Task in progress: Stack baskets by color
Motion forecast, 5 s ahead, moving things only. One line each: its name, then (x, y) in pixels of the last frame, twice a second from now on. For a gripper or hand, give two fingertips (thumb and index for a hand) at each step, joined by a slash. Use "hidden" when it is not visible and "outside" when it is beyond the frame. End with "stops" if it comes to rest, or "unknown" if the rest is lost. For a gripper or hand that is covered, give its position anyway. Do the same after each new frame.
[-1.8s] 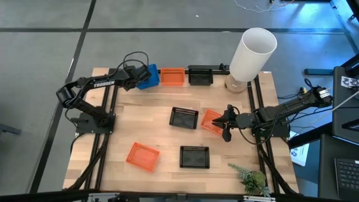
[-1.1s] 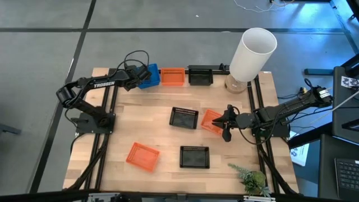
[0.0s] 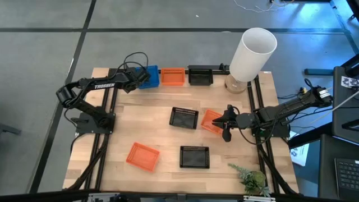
robot's left gripper: (135, 79)/(137, 79) (136, 79)/(136, 79) (137, 76)/(137, 76) (137, 78)/(137, 78) (137, 78)/(138, 78) (137, 77)/(139, 76) (155, 87)/(156, 88) (148, 88)/(149, 89) (142, 84)/(143, 84) (157, 99)/(158, 100) (151, 117)/(151, 118)

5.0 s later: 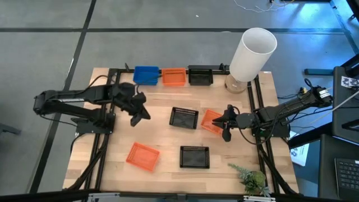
orange basket: (214, 122) (215, 123) (215, 123) (215, 123) (216, 122) (216, 122) (211, 107) (196, 71) (184, 44) (177, 44) (174, 53)
robot's left gripper: (151, 117)/(151, 118) (150, 117)/(151, 118) (151, 114)/(151, 115) (150, 112)/(150, 113) (149, 112)/(150, 113) (149, 112)/(150, 113) (149, 112)/(149, 113) (149, 110)/(149, 111) (149, 106)/(149, 108) stops
robot's right gripper: (212, 123)/(213, 121) (213, 116)/(214, 113) (211, 127)/(211, 125) (210, 131)/(211, 128) (209, 132)/(211, 127) (210, 132)/(212, 129) (209, 122)/(209, 121) (190, 77)/(190, 77) (177, 54)/(177, 54) (168, 49)/(168, 49) (171, 64)/(171, 64)

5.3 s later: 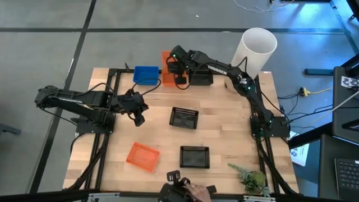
orange basket: (174, 62) (174, 68) (174, 72) (173, 75) stops
orange basket: (142, 157) (142, 157) (142, 157) (142, 157) (142, 157) (142, 157) (142, 157) (142, 157) (142, 157) (142, 157) (147, 145)
robot's left gripper: (149, 106)/(149, 107) (149, 106)/(149, 107) (149, 106)/(149, 107) (149, 106)/(149, 107) (149, 106)/(149, 107) (149, 106)/(149, 107) (148, 108)/(149, 109) (149, 123)/(149, 125) (142, 142)/(142, 145) stops
robot's right gripper: (174, 71)/(174, 71) (173, 76)/(173, 76) (175, 79)/(175, 79) (174, 80)/(174, 78) (170, 79)/(170, 75) (189, 94)/(191, 91) (201, 114)/(201, 110) (216, 127)/(217, 123) (215, 133)/(217, 129) stops

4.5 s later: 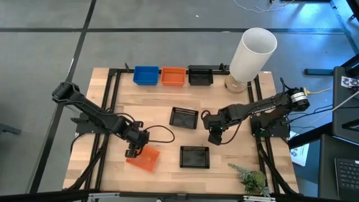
orange basket: (142, 157) (148, 144) (153, 132) (159, 108) (168, 80) (175, 65) (174, 71) (173, 72) stops
hand on the left: outside outside outside outside (139, 200)/(137, 193) (151, 171)/(149, 163) (153, 170)/(151, 162) (153, 169)/(151, 160) (155, 171)/(154, 162) stops
robot's left gripper: (143, 142)/(142, 146) (145, 139)/(144, 143) (150, 123)/(149, 124) (146, 110)/(146, 110) (165, 72)/(165, 72) (172, 58)/(172, 58) (171, 65)/(171, 65) (169, 65)/(169, 65) (169, 65)/(169, 65) (168, 63)/(168, 65) (168, 60)/(167, 63)

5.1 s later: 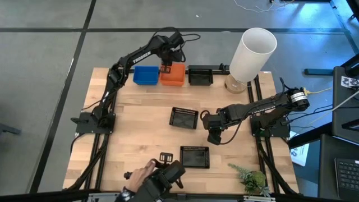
hand on the left: (156, 171)/(155, 161) (157, 169)/(156, 160) (156, 169)/(155, 159) (156, 169)/(154, 159) (155, 169)/(154, 160) (154, 169)/(152, 161) (151, 171)/(149, 163) (151, 172)/(150, 163) (156, 172)/(155, 164) (159, 179)/(157, 170) (158, 189)/(155, 180)
robot's left gripper: (170, 60)/(169, 63) (171, 62)/(171, 65) (171, 60)/(171, 63) (171, 61)/(171, 64) (171, 62)/(171, 62) (171, 59)/(171, 59) (168, 63)/(168, 63) (169, 64)/(169, 64) (171, 64)/(171, 65) (172, 65)/(172, 67) (173, 78)/(173, 80)

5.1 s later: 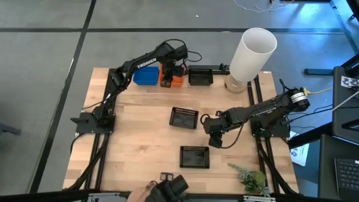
hand on the left: (158, 191)/(155, 182) (146, 194)/(140, 186) (141, 194)/(136, 187) outside outside outside outside outside outside outside outside
robot's left gripper: (170, 80)/(170, 82) (159, 63)/(160, 65) (153, 66)/(154, 68) (144, 64)/(144, 64) (153, 65)/(155, 67) (156, 65)/(160, 68) (158, 66)/(162, 69) (159, 68)/(163, 71) (161, 69)/(163, 70) (165, 67)/(165, 68) (164, 61)/(164, 61)

